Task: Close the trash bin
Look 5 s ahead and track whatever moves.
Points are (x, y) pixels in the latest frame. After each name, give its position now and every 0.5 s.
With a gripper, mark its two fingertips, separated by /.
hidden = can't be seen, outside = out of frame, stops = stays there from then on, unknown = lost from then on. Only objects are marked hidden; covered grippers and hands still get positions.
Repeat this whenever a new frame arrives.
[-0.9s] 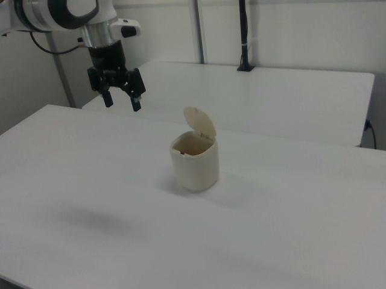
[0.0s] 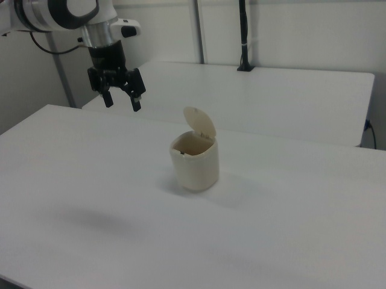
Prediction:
cream trash bin lid: (200, 122) (200, 122) (200, 122) (200, 122) (200, 122) (200, 122) (196, 130) (194, 139) (193, 142) stops
gripper: (138, 110)/(112, 106) (128, 113)/(125, 113) (146, 106)/(145, 106) (179, 94)/(179, 94) (202, 87)/(202, 86) (209, 104)/(209, 103) (200, 124)/(199, 124) (190, 143)/(190, 143) (189, 151)/(189, 151) (189, 151)/(189, 151) (164, 127)/(163, 127)

